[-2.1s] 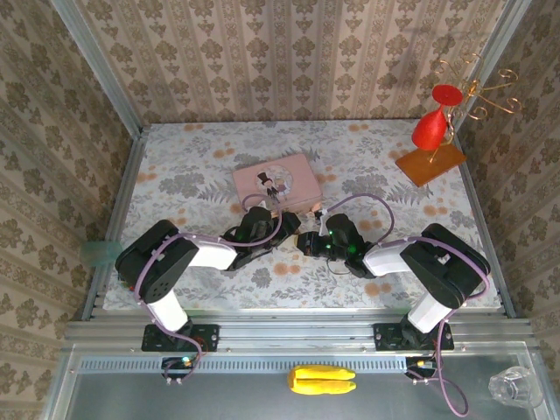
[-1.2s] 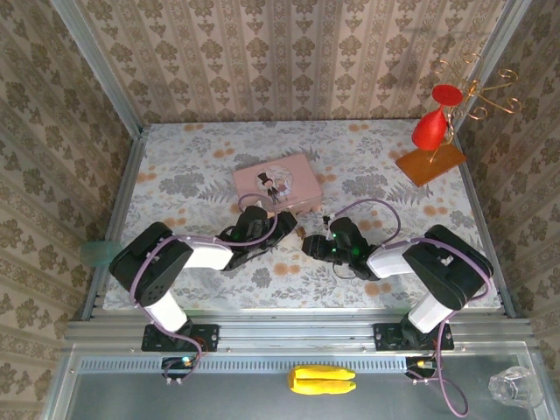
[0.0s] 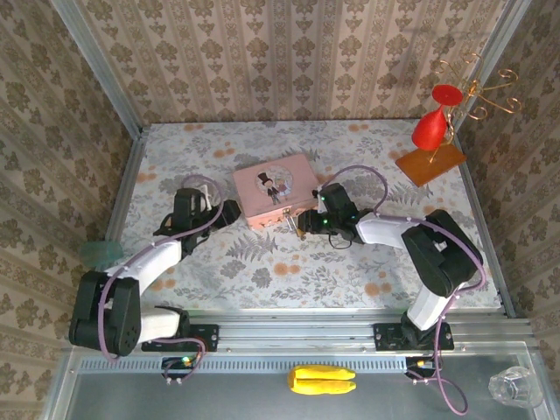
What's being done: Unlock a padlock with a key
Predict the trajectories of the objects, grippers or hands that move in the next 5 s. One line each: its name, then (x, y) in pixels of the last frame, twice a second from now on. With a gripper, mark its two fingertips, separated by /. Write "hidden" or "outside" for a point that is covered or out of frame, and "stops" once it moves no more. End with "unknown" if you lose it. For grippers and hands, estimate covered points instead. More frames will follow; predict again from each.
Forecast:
pink tin box: (278, 190) (278, 190) (278, 190) (279, 189) (281, 188) (283, 188) (286, 187) stops
small brass padlock: (297, 227) (297, 227) (296, 227) (293, 228) (294, 227) (296, 225) (299, 222) (302, 219) (306, 213) (315, 209) (320, 218)
robot's left gripper: (222, 211)/(237, 204) (233, 211)/(247, 205) (243, 208)/(256, 203) (245, 211)/(258, 207) (248, 209)/(261, 206) (256, 211)/(269, 208) stops
robot's right gripper: (298, 222)/(307, 222) (289, 216)/(297, 216) (289, 219)/(294, 219) (288, 221)/(289, 221) (286, 219)/(287, 219) (297, 217)/(297, 217) (301, 213)/(301, 214) (305, 210)/(305, 210) (311, 206)/(312, 207) (323, 199)/(323, 199) (332, 202)/(332, 202)

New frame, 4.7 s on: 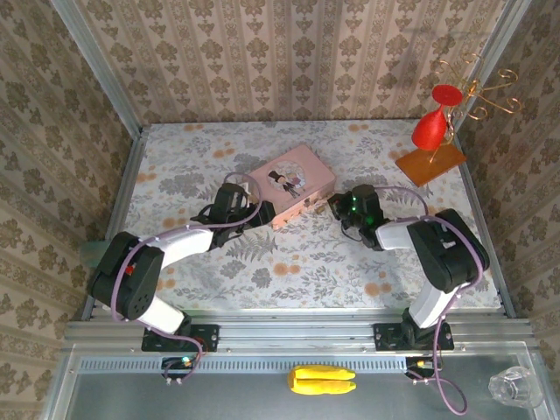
small brass padlock: (320, 207) (320, 226) (319, 244) (319, 258) (321, 268) (323, 271) stops
robot's left gripper: (260, 211)/(274, 207) (252, 214)/(268, 213) (237, 216)/(255, 220) (234, 227)/(253, 233) (235, 225)/(254, 231) (235, 224)/(254, 230) (235, 224)/(254, 230) (236, 224)/(254, 230) (221, 217)/(242, 220) (182, 209)/(213, 201) (167, 196)/(200, 192)
robot's right gripper: (328, 199)/(328, 199) (330, 210)/(330, 210) (318, 233)/(319, 233) (317, 249)/(318, 249) (318, 258)/(319, 258) (319, 265)/(320, 265) (317, 265)/(322, 265) (319, 262)/(327, 261) (332, 229)/(359, 225) (344, 228)/(378, 221) (338, 229)/(372, 215)

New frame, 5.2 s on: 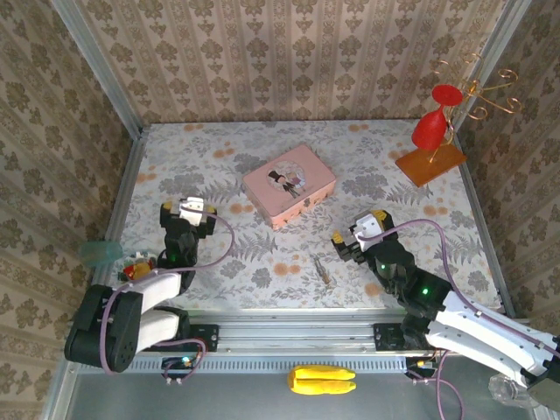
robot's left gripper: (172, 202)/(205, 204) (174, 201)/(206, 204) (169, 203)/(200, 202) (164, 198)/(195, 195) stops
robot's right gripper: (337, 230)/(370, 213) (340, 228)/(372, 211) (341, 227)/(374, 209) (356, 211)/(390, 200) (370, 203)/(404, 197) (374, 198)/(406, 195) (372, 192)/(402, 191) stops

